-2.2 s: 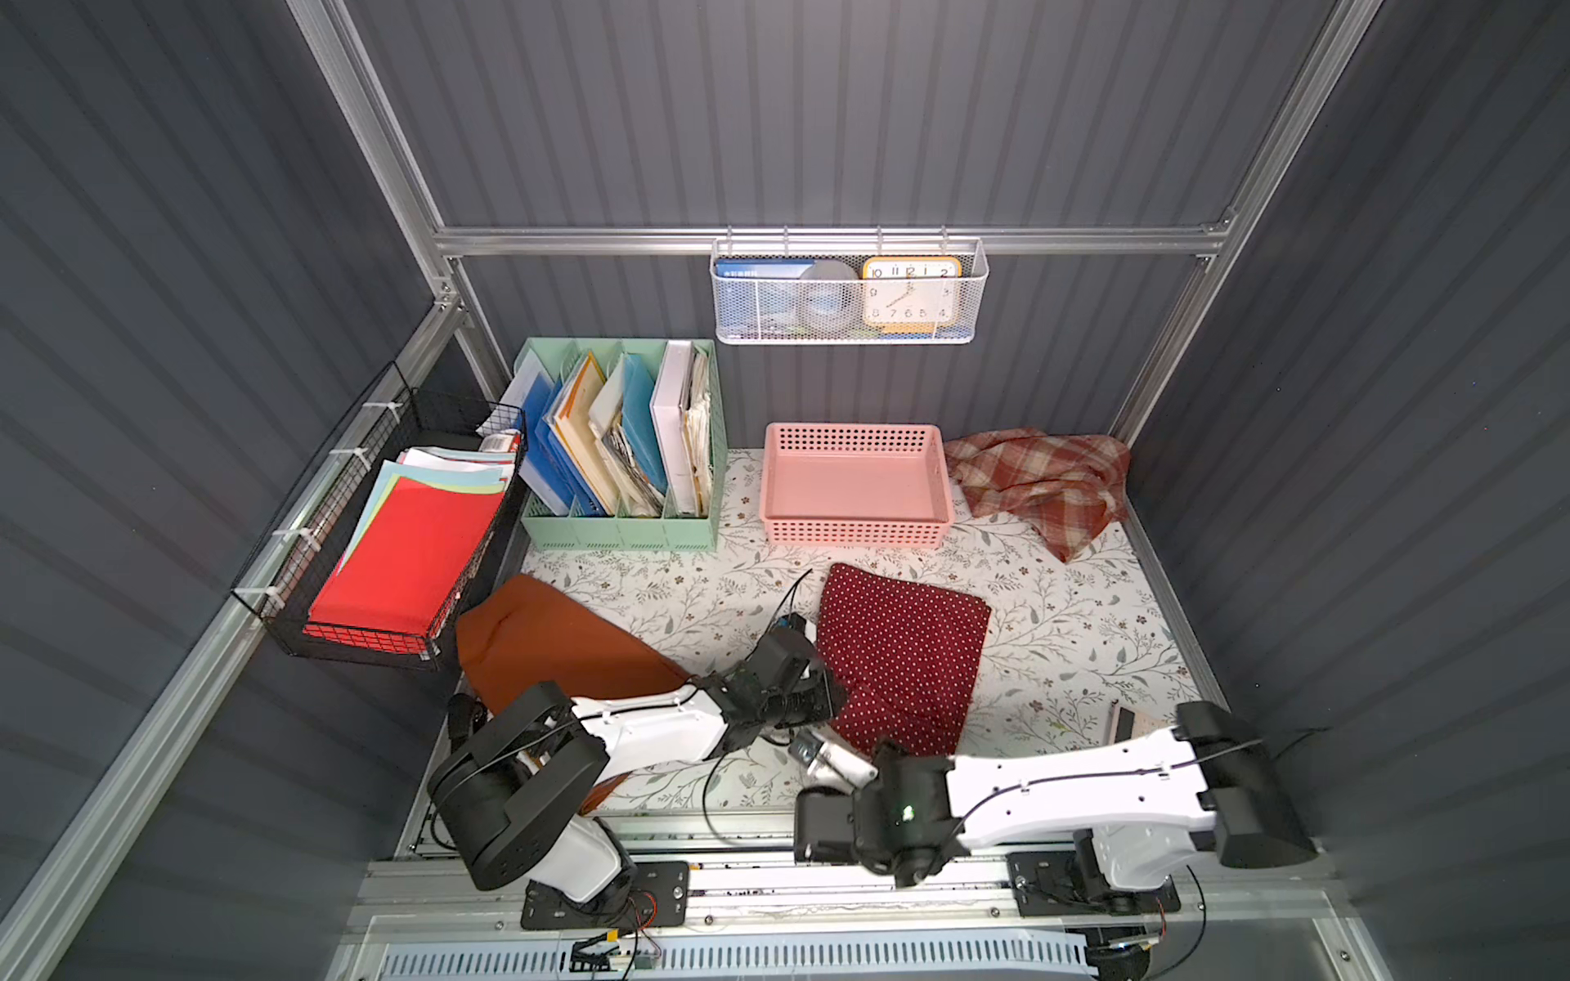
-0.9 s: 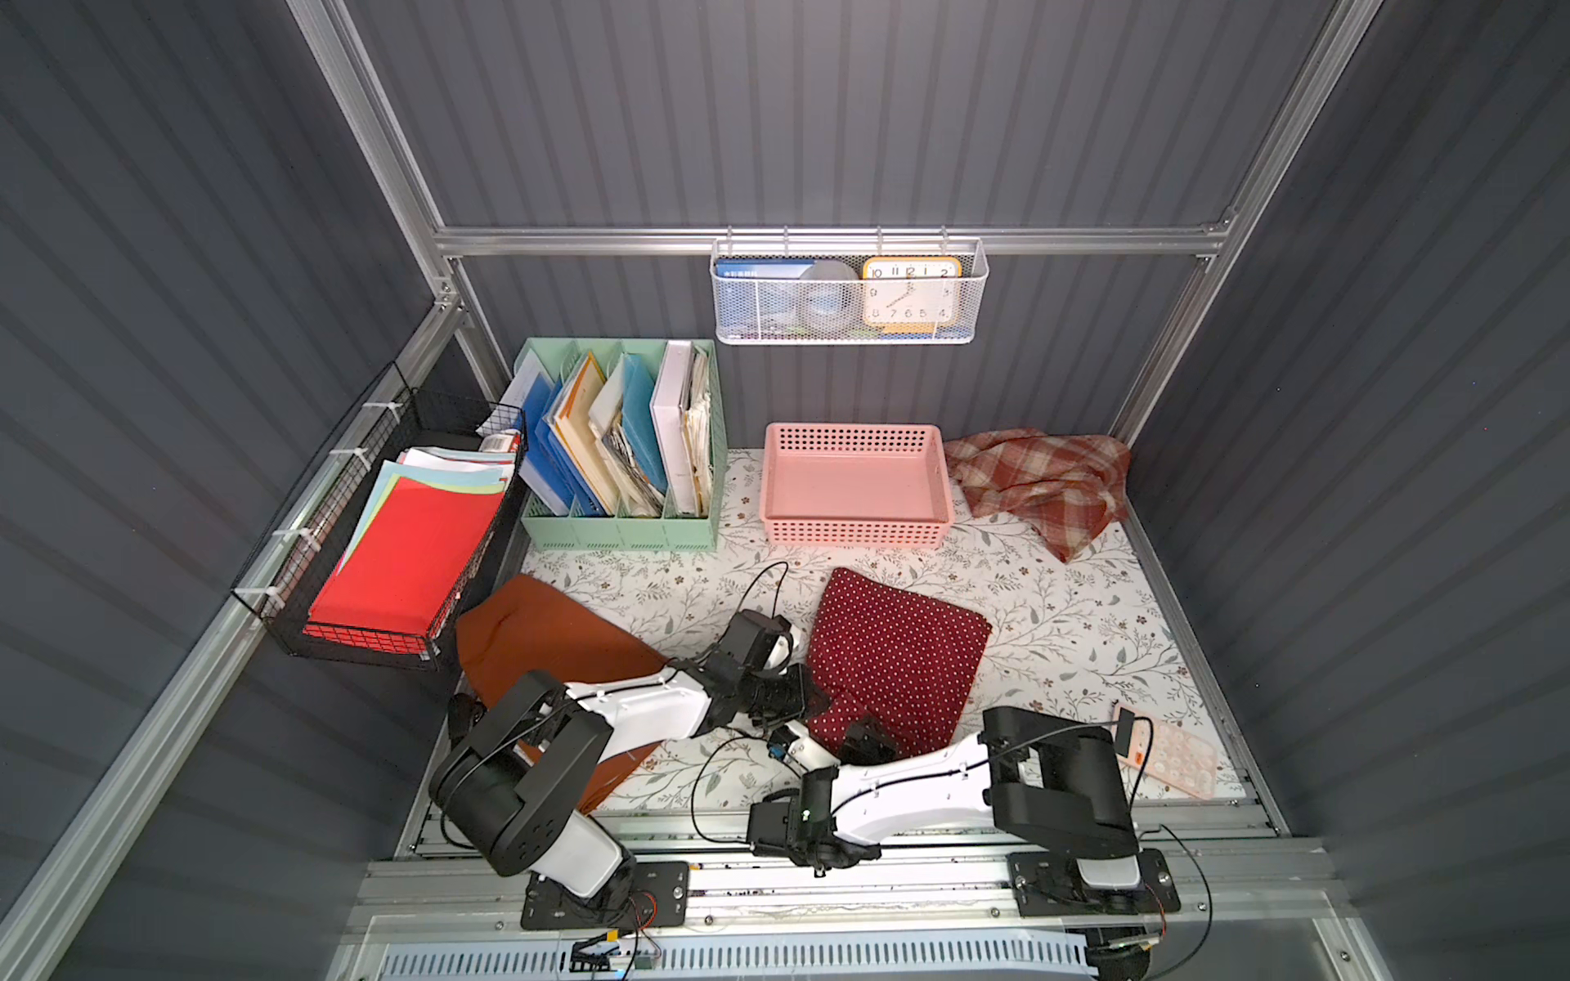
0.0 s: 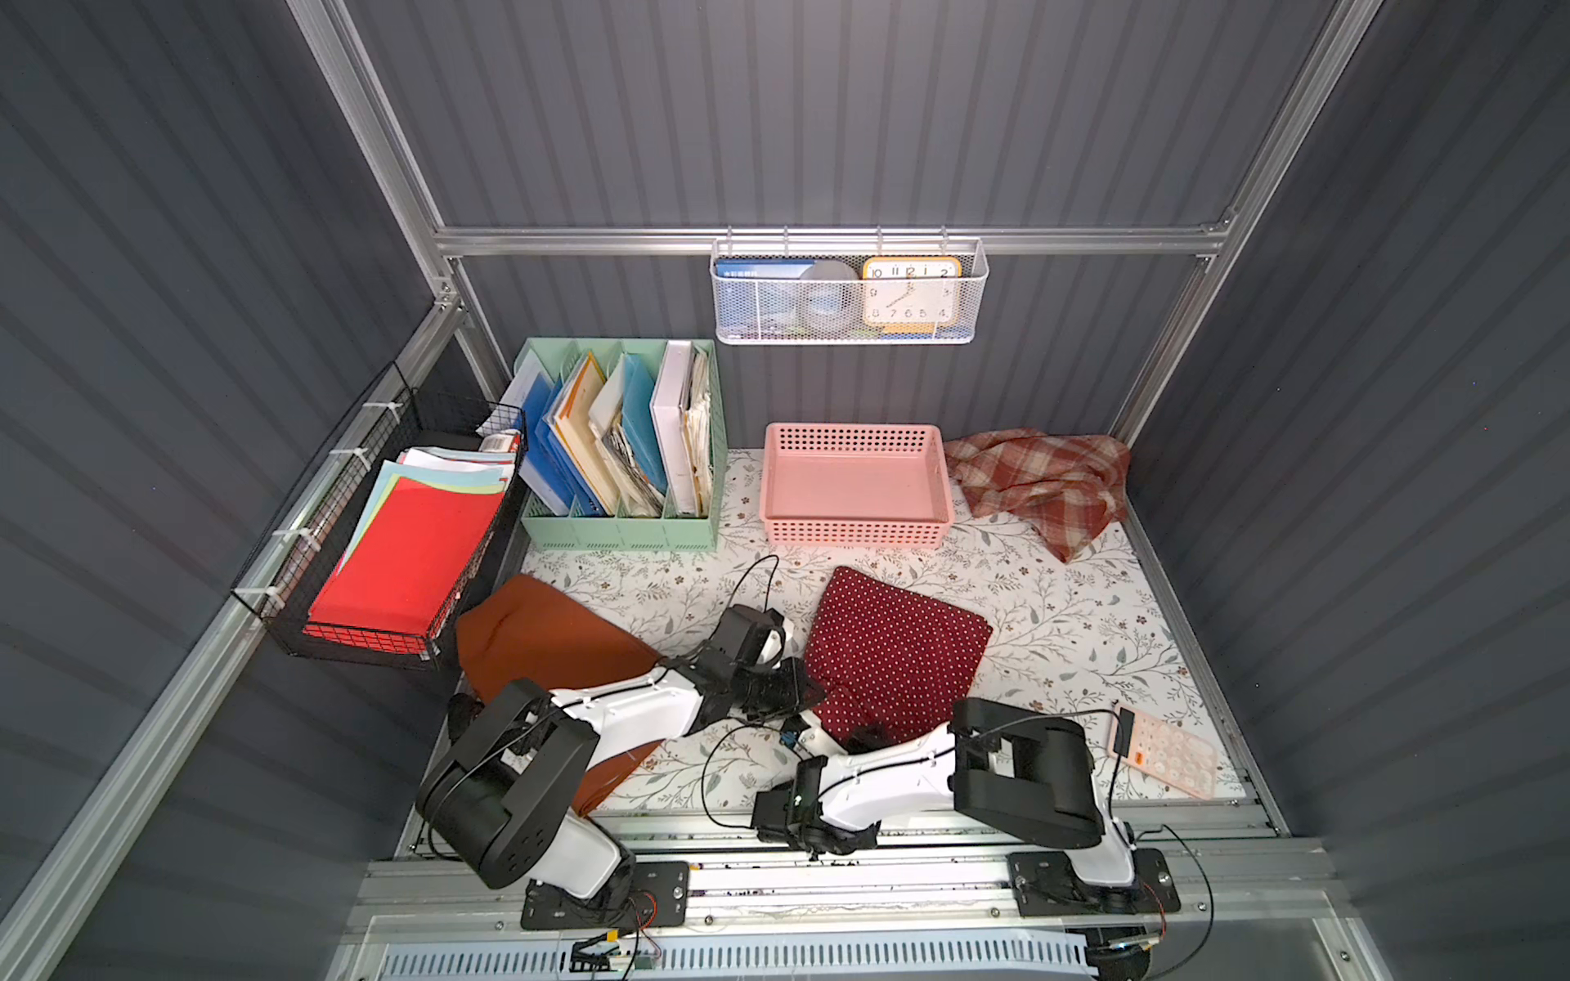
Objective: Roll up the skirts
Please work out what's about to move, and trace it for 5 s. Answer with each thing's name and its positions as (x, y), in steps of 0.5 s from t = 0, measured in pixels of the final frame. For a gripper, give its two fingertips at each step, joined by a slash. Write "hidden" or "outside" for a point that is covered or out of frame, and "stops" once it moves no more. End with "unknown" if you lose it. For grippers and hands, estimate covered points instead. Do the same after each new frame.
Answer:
red polka-dot skirt: (891, 660) (891, 660) (886, 675) (883, 688) (883, 692) (884, 691) (890, 688) stops
robot's left gripper: (823, 696)/(823, 696) (795, 704)/(830, 689) (716, 657)/(754, 628) (719, 661)/(756, 633) (726, 669)/(761, 642) (727, 672)/(762, 646) (739, 674)/(773, 649) (769, 686)/(805, 664) (797, 699)/(834, 679) (808, 681)/(843, 662) (828, 668)/(853, 656)
robot's right gripper: (873, 739)/(880, 725) (873, 741)/(876, 735) (863, 756)/(866, 749) (853, 763)/(858, 758) (844, 763)/(860, 752) (855, 747)/(875, 733) (872, 731)/(893, 718) (889, 723)/(912, 708) stops

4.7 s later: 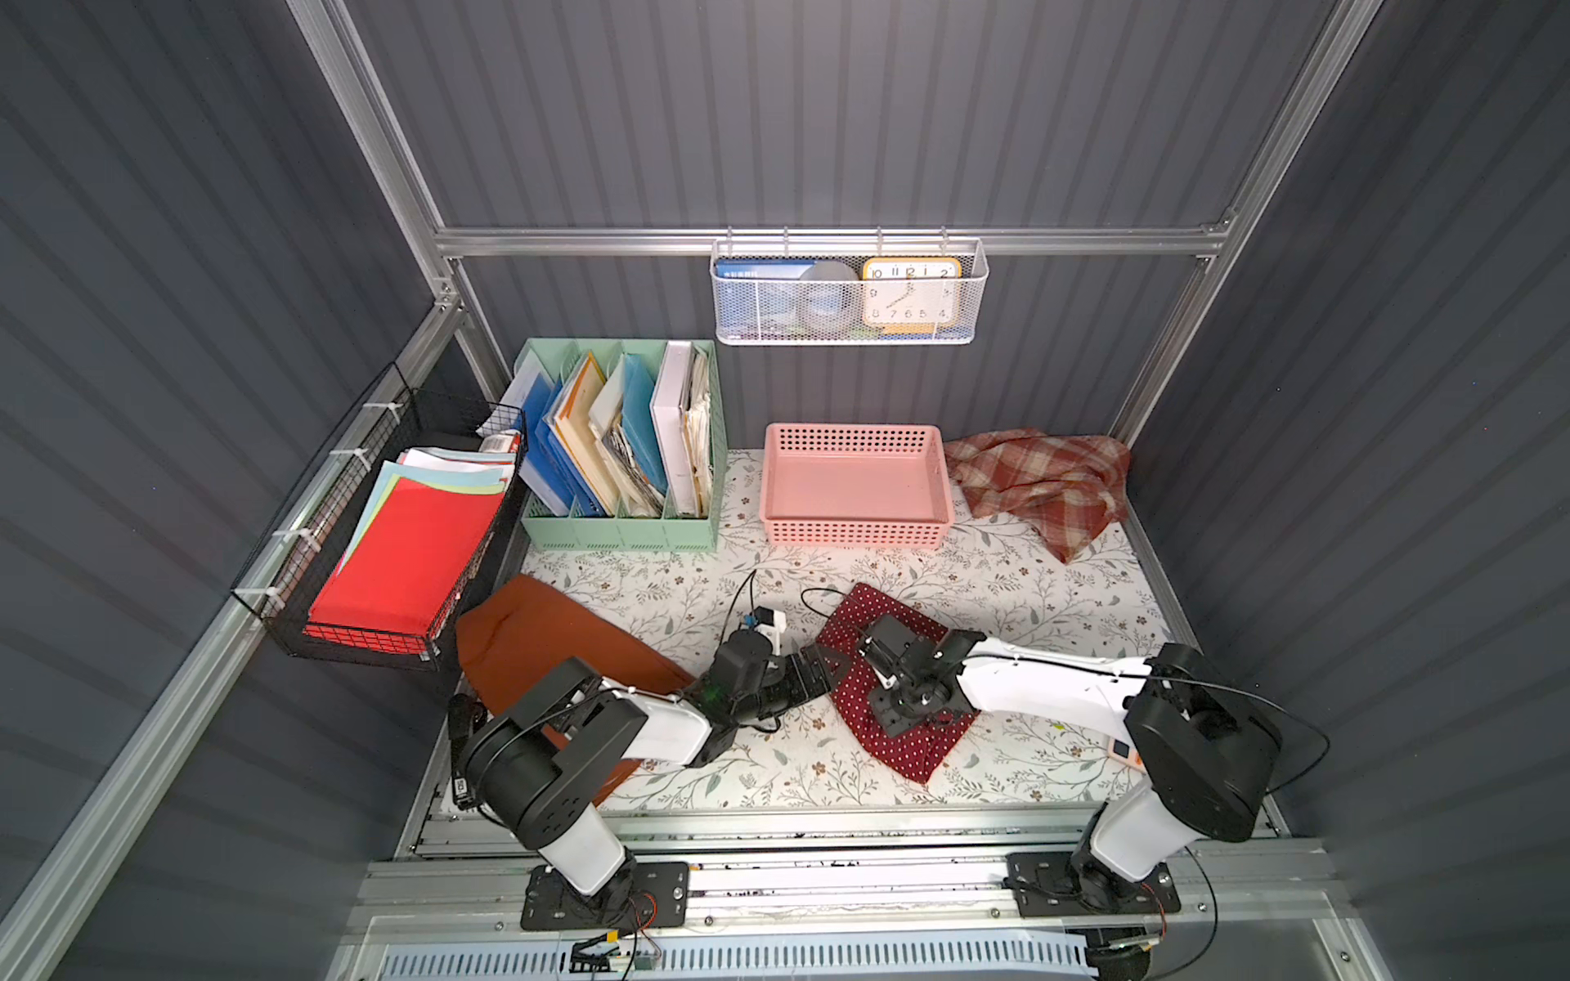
red polka-dot skirt: (898, 679) (894, 679) (891, 679) (887, 680) (876, 684) (871, 684) (871, 687) (870, 681) (868, 674) (865, 670) (875, 664)
robot's left gripper: (815, 680)/(850, 662) (827, 667)/(839, 661) (823, 666)/(823, 666) (819, 665)/(819, 665) (810, 682)/(810, 682) (810, 686)/(810, 686) (813, 690)/(813, 690) (805, 681)/(805, 681) (805, 669)/(805, 669) (794, 668)/(798, 666) (745, 696)/(790, 667)
robot's right gripper: (880, 715)/(902, 701) (882, 713)/(904, 699) (904, 718)/(929, 707) (906, 724)/(929, 715) (885, 733)/(920, 707) (843, 787)/(871, 739) (838, 778)/(857, 732) (842, 748)/(858, 712) (849, 730)/(860, 711) (845, 726)/(850, 717) (879, 721)/(882, 715)

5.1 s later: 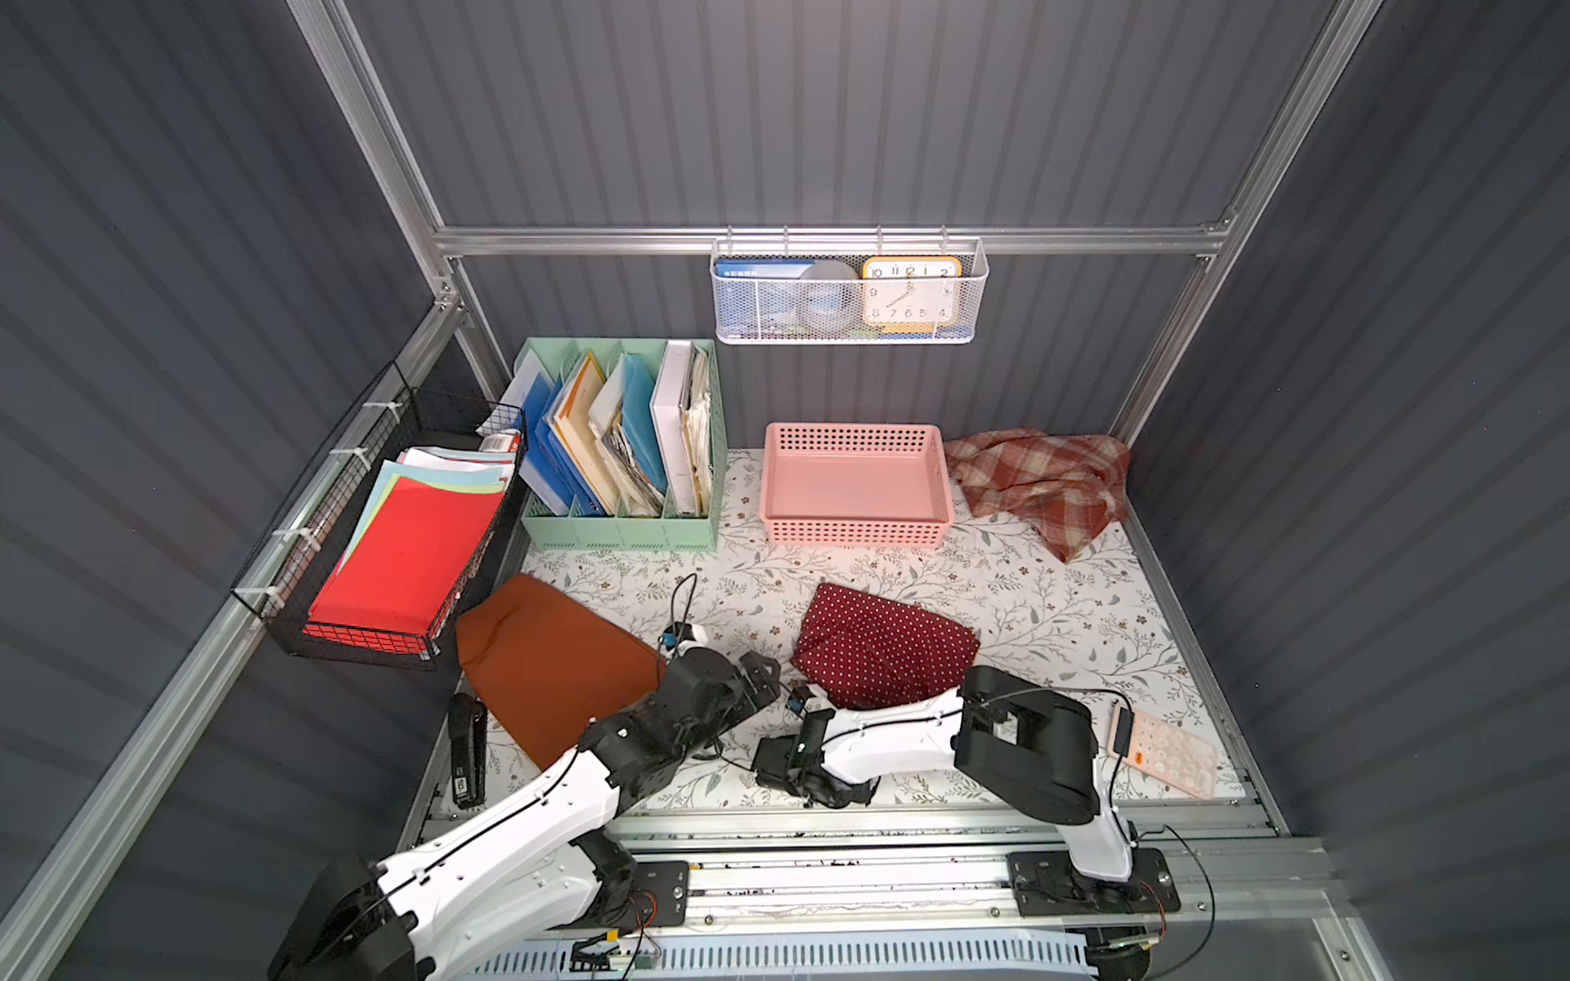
red polka-dot skirt: (878, 662) (861, 703) (846, 735) (844, 732) (846, 728) (848, 723) (851, 723) (854, 728) (857, 727) (859, 711) (856, 707)
robot's left gripper: (729, 693)/(775, 662) (681, 662)/(731, 631) (686, 667)/(734, 637) (705, 677)/(751, 650) (726, 682)/(768, 658) (768, 696)/(811, 678) (776, 678)/(804, 664) (797, 669)/(797, 669) (797, 684)/(797, 684) stops
robot's right gripper: (879, 723)/(882, 717) (848, 778)/(852, 771) (823, 784)/(828, 779) (818, 770)/(821, 768) (837, 737)/(848, 731) (850, 732)/(866, 723) (852, 733)/(868, 724) (862, 725)/(886, 711) (861, 757)/(891, 721) (838, 784)/(857, 742) (851, 755)/(859, 734)

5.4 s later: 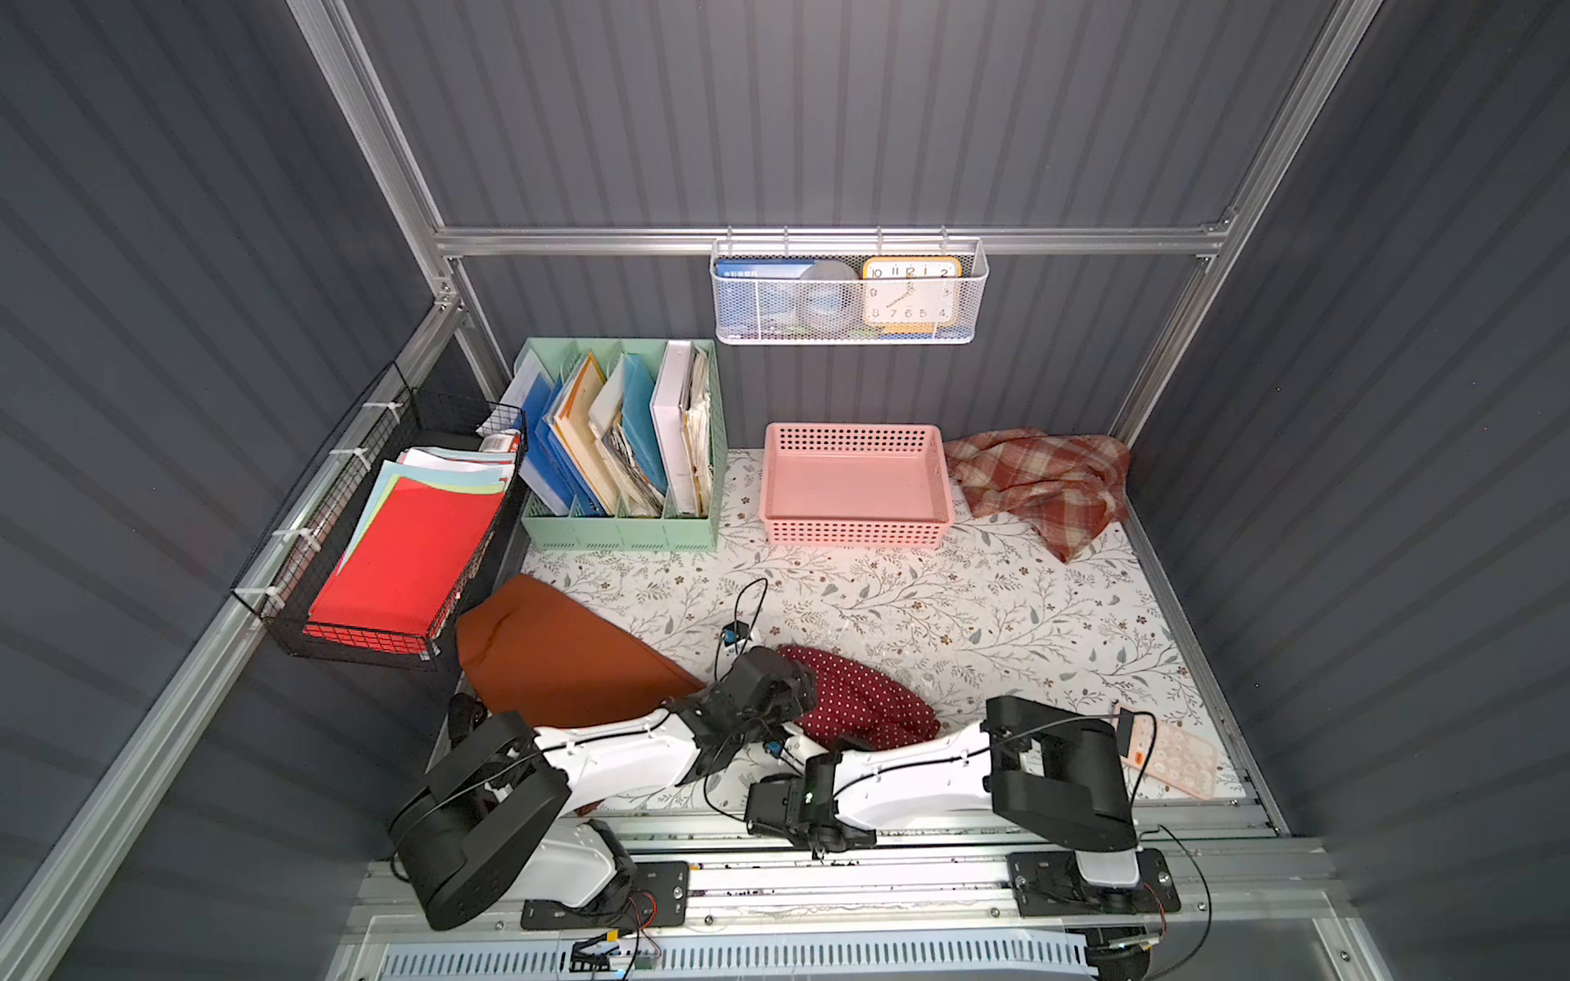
red polka-dot skirt: (854, 704) (854, 704) (856, 697) (859, 691) (861, 684) (867, 666) (874, 657) (880, 650) (884, 645) (881, 649) (881, 621)
robot's left gripper: (777, 689)/(813, 673) (714, 660)/(760, 630) (726, 662)/(771, 635) (744, 674)/(788, 650) (757, 676)/(799, 653) (795, 667)/(837, 648) (826, 663)/(867, 645) (854, 644)/(893, 627) (881, 632)/(888, 630) (884, 634)/(890, 633) (875, 612)/(881, 610)
robot's right gripper: (854, 752)/(858, 742) (851, 752)/(856, 742) (831, 740)/(838, 735) (834, 710)/(844, 708) (852, 701)/(856, 699) (858, 677)/(861, 678) (875, 670)/(876, 673) (876, 666)/(877, 670) (876, 662)/(877, 665) (897, 650)/(914, 666) (969, 636)/(1002, 651)

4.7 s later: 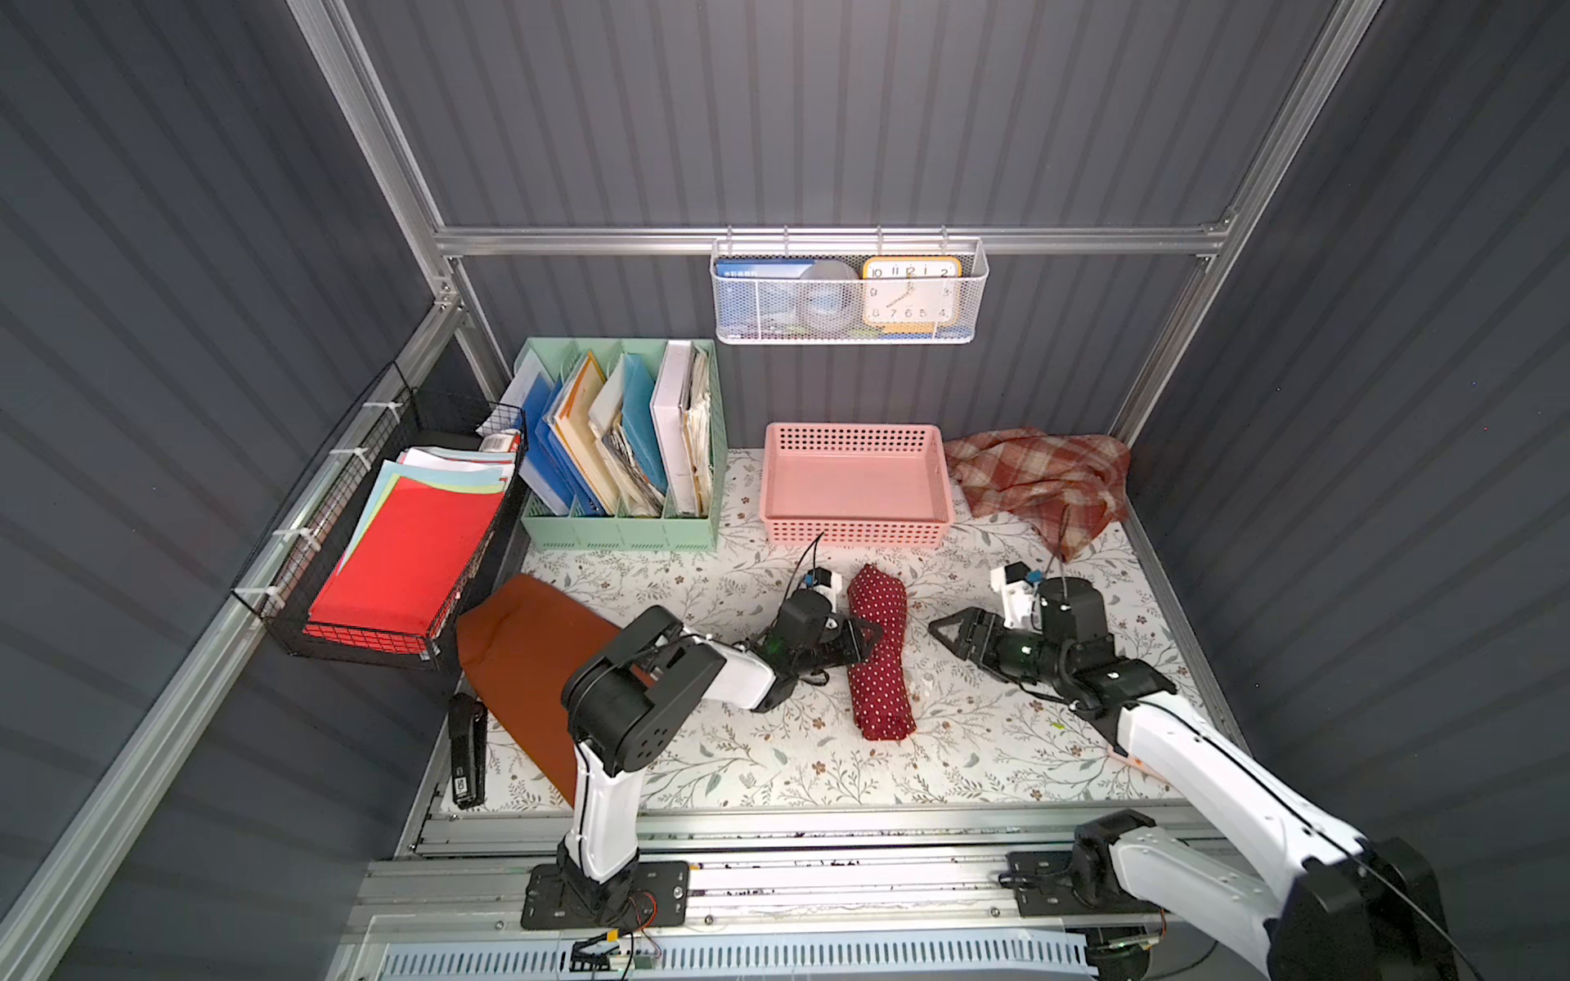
red polka-dot skirt: (878, 652) (883, 593) (874, 463) (855, 458) (835, 447) (809, 461) (803, 461) (815, 471) (813, 483) (780, 495) (775, 495)
pink plastic basket: (856, 483) (856, 483) (856, 483) (856, 483) (856, 483) (856, 483) (854, 479) (869, 481) (865, 486) (834, 500) (827, 500)
robot's left gripper: (874, 633)/(880, 631) (884, 573)/(889, 572) (871, 417)/(875, 417) (857, 449)/(862, 449) (834, 428)/(839, 429) (811, 459)/(816, 460) (801, 457)/(814, 461) (816, 472)/(844, 478) (811, 480)/(848, 484) (775, 483)/(794, 485) (763, 467)/(810, 470)
robot's right gripper: (931, 629)/(956, 641) (975, 643)/(1009, 659) (983, 645)/(1017, 662) (977, 648)/(1010, 665) (969, 647)/(1000, 664) (966, 647)/(996, 664) (965, 648)/(995, 664) (967, 642)/(997, 658) (968, 640)/(998, 655) (963, 602)/(993, 616) (960, 605)/(992, 618)

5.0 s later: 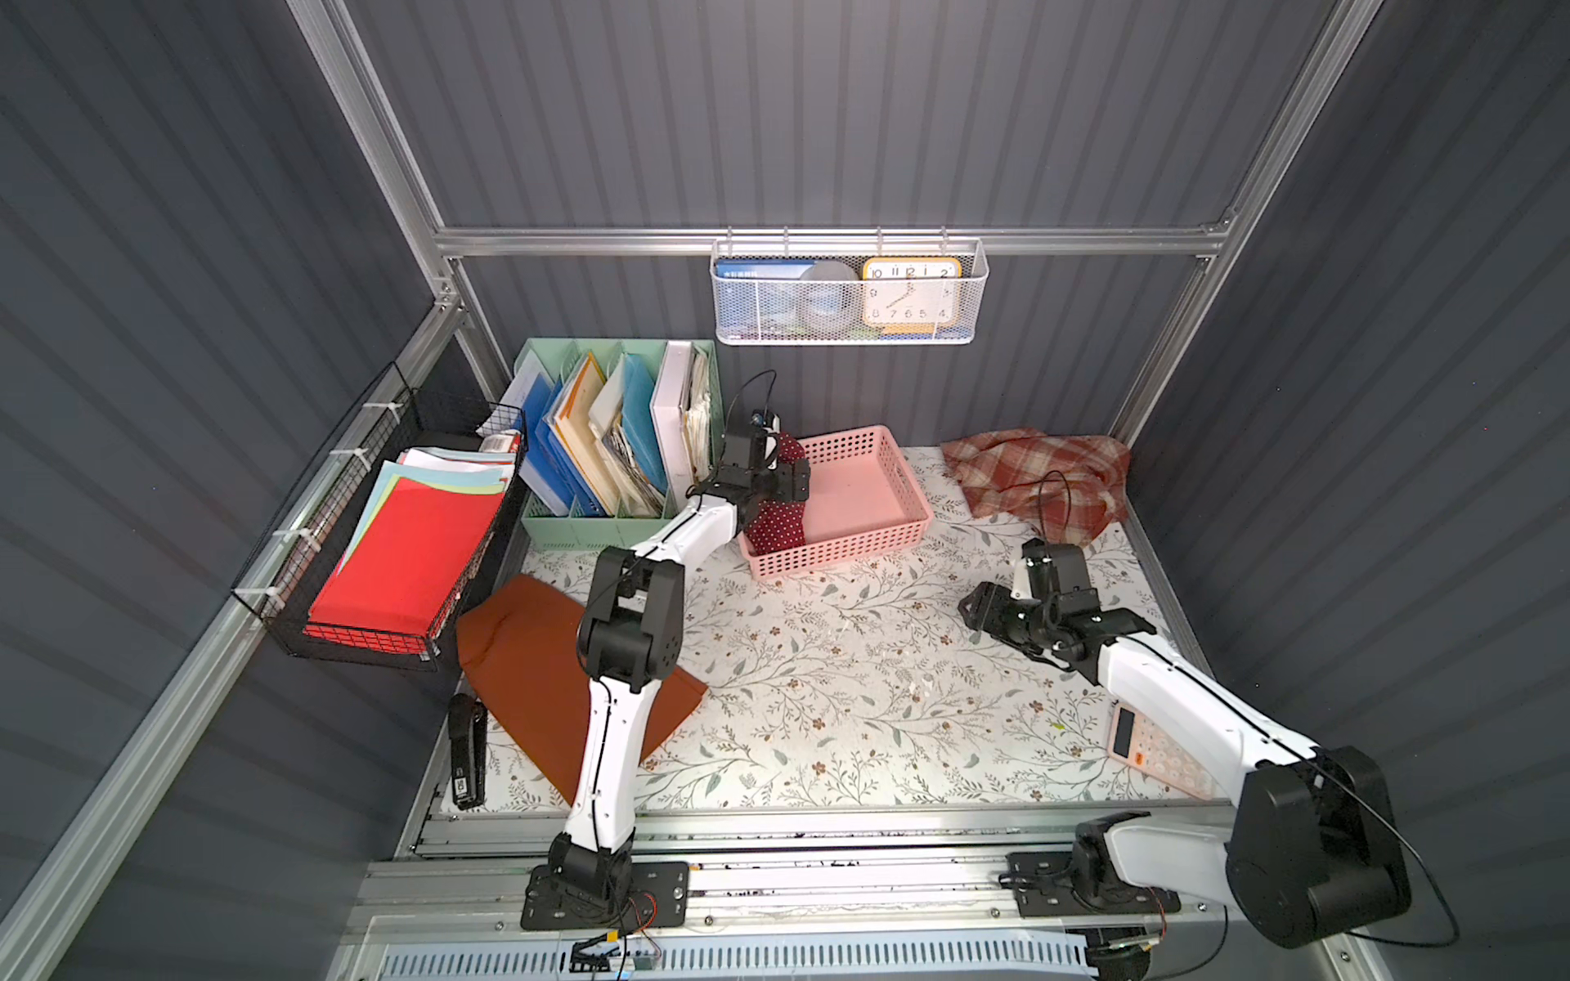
red polka-dot skirt: (775, 495) (773, 493) (773, 493) (773, 493) (773, 493) (773, 493) (773, 493) (773, 493) (786, 473) (795, 461) (795, 461)
rust-orange skirt: (572, 684) (572, 684) (572, 684) (572, 684) (574, 684) (675, 692) (819, 684) stops
robot's left gripper: (763, 467)/(810, 470) (776, 466)/(800, 466) (703, 598)/(708, 596) (642, 635)/(648, 627) (650, 631)/(659, 621) (655, 624)/(663, 616) (719, 611)/(726, 604) (784, 594)/(784, 594) (782, 562)/(782, 562) (770, 542)/(781, 533) (727, 583)/(753, 563)
robot's right gripper: (960, 605)/(992, 618) (951, 603)/(983, 613) (777, 692)/(808, 676) (686, 712)/(715, 693) (702, 694)/(703, 694) (805, 688)/(806, 688) (948, 639)/(976, 638) (928, 515)/(959, 517) (918, 499)/(933, 500) (920, 502)/(945, 507) (951, 571)/(980, 577)

